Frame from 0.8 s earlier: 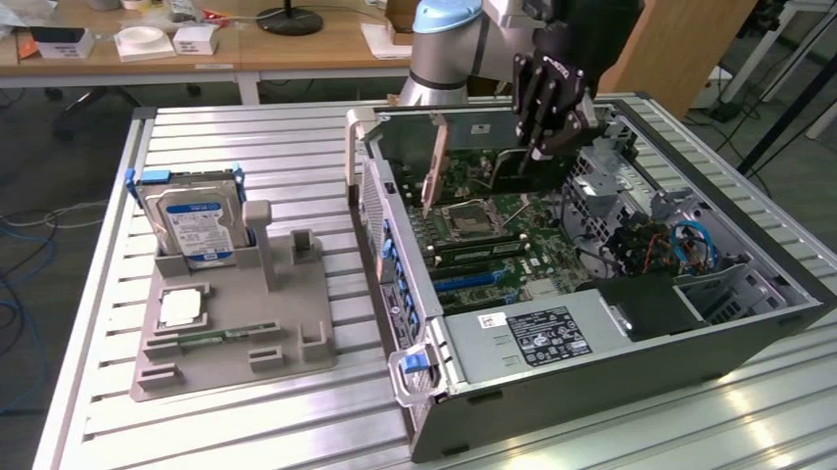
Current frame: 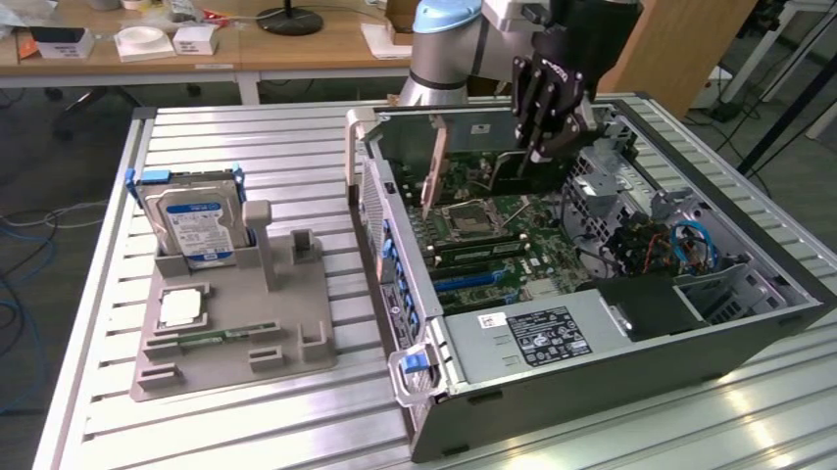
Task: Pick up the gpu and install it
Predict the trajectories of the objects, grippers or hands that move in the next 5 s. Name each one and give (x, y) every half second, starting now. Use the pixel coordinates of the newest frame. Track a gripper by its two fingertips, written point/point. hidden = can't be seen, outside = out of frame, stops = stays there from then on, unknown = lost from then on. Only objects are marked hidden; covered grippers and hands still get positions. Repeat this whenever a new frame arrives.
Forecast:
gripper: (518, 166)/(525, 176) (517, 167)/(524, 177) (517, 169)/(523, 179) (517, 170)/(523, 180) (516, 171)/(522, 181) (516, 173)/(522, 183) (515, 174)/(521, 184) (515, 175)/(521, 185) (514, 178)/(520, 188) stops

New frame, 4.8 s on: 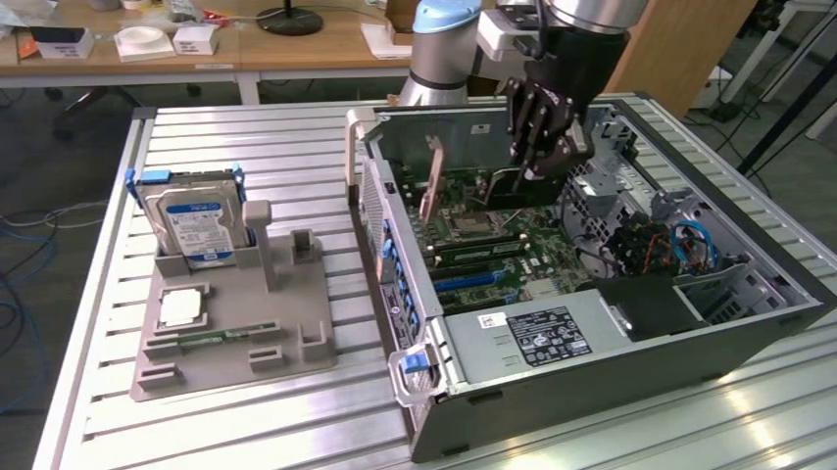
graphics card with metal bracket: (489, 184) (489, 187) (489, 189) (489, 190) (489, 191) (488, 193) (488, 195) (487, 197) stops
gripper: (513, 182)/(519, 192) (513, 184)/(519, 194) (512, 187)/(518, 197) (512, 187)/(518, 197) (511, 189)/(517, 199) (511, 190)/(517, 200) (510, 192)/(516, 202) stops

